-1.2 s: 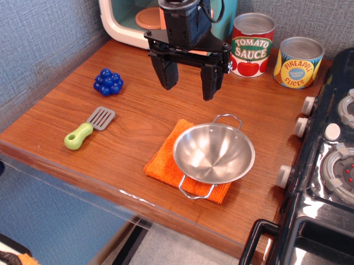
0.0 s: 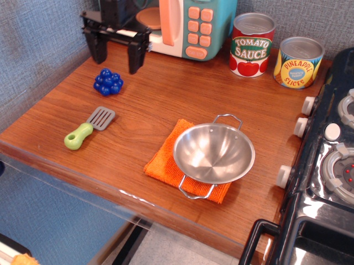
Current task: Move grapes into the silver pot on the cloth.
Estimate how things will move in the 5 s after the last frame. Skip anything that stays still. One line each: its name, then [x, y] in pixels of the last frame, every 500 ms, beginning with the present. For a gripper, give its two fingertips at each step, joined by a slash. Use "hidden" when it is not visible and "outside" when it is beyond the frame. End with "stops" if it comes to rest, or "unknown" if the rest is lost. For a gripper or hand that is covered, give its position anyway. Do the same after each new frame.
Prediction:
blue toy grapes: [108, 82] [108, 82] [107, 82] [106, 82] [108, 83] [113, 83] [141, 77] [202, 80] [238, 129] [228, 149] [220, 152]
black robot gripper: [100, 63]/[133, 73] [85, 73]/[119, 78] [82, 76]/[116, 80] [87, 80]/[122, 83] [92, 86]/[126, 88] [96, 90]/[129, 92] [124, 83]/[157, 89] [182, 85]/[219, 98] [216, 131]/[255, 150] [207, 138]/[248, 156] [188, 122]/[228, 137]

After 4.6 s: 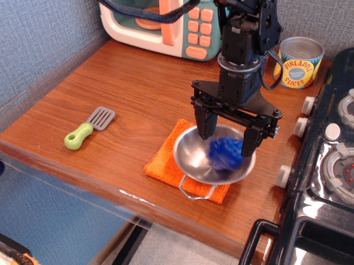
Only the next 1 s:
blue toy grapes: [226, 153] [218, 152] [211, 151]
black robot gripper: [205, 139]/[246, 156] [184, 118]/[224, 132] [162, 98]/[201, 108]

